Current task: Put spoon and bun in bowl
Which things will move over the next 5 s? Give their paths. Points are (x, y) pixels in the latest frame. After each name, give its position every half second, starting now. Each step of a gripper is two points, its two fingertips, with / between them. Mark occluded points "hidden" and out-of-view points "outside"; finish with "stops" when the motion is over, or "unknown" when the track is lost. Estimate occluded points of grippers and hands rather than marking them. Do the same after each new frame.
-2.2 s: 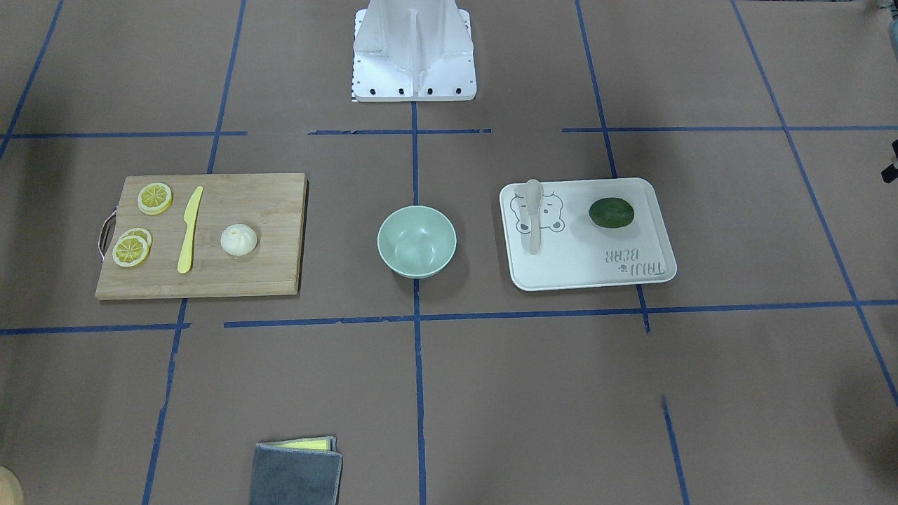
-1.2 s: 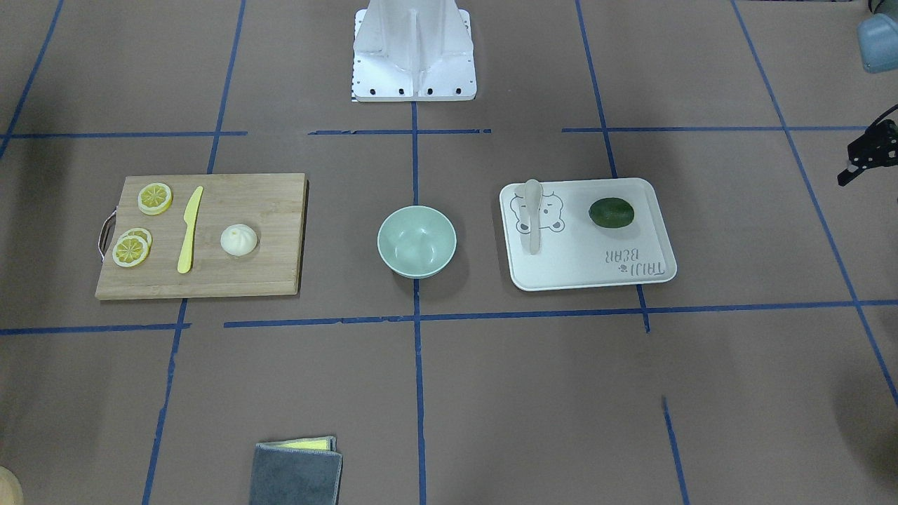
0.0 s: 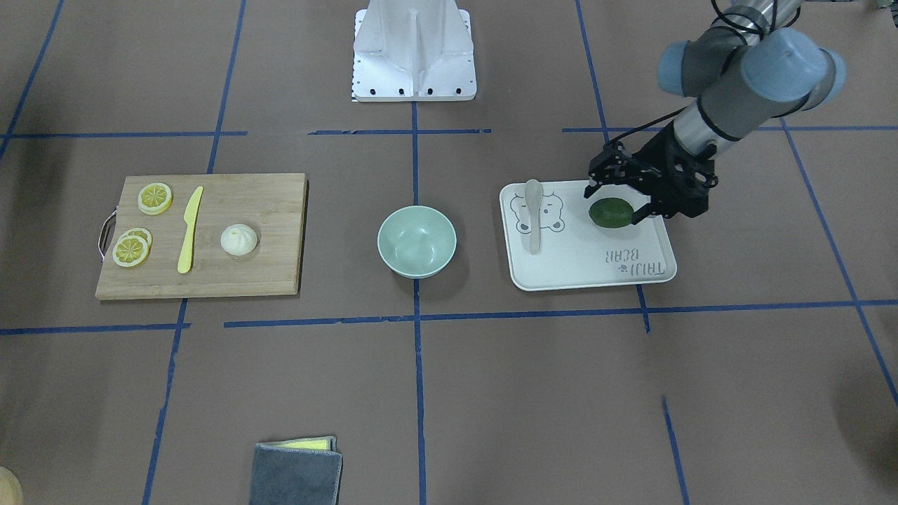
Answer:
white spoon: (533, 215) (533, 215) (533, 215) (533, 215) (533, 215) (518, 221) (472, 233) (427, 245) (423, 250) (420, 255) (417, 260)
robot's left gripper: (631, 220)/(588, 196) (578, 240)/(533, 224) (560, 241)/(518, 227) (553, 237)/(516, 225) (546, 236)/(523, 228) (536, 231)/(532, 230) (500, 233)/(497, 232) (431, 253)/(427, 251) (421, 275)/(417, 273) (490, 260)/(448, 244) (574, 254)/(524, 233)
robot's right gripper: outside outside outside outside outside outside outside outside outside (72, 210)/(27, 225) (194, 223)/(149, 231)

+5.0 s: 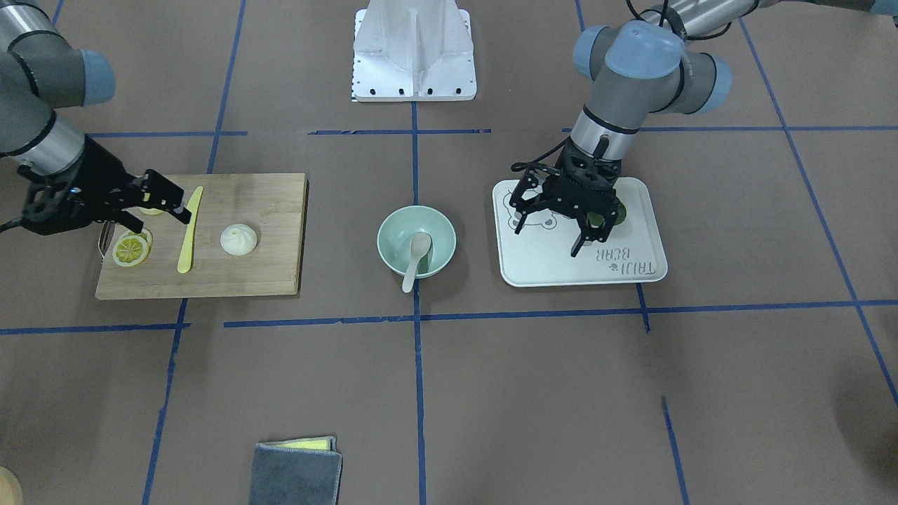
white bun: (239, 240) (239, 240) (240, 240) (245, 238) (254, 231) (293, 230) (350, 233) (407, 237) (425, 240) stops
robot's left gripper: (569, 255)/(518, 234) (605, 250)/(554, 229) (607, 250)/(555, 230) (608, 250)/(557, 230) (609, 250)/(558, 230) (631, 244)/(579, 224) (722, 232)/(664, 210) (746, 231)/(687, 208) (749, 232)/(690, 210) (807, 231)/(747, 206) outside/(876, 201)
robot's right gripper: (186, 221)/(141, 230) (246, 235)/(200, 238) (263, 236)/(218, 237) (261, 235)/(228, 235) (250, 225)/(246, 225) (297, 218)/(294, 218) (406, 215)/(404, 215) (425, 218)/(422, 218) (424, 216)/(388, 213) (308, 215)/(259, 212) (102, 217)/(44, 218)

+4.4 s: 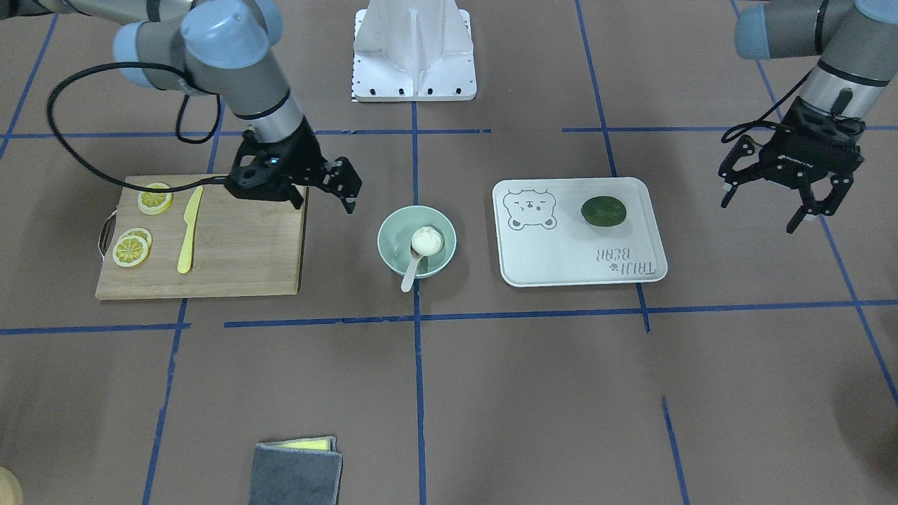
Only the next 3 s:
robot's left gripper: (786, 230)/(726, 207) outside/(845, 205) outside outside outside stops
robot's right gripper: (347, 212)/(299, 209) (157, 223)/(102, 222) outside outside outside outside outside

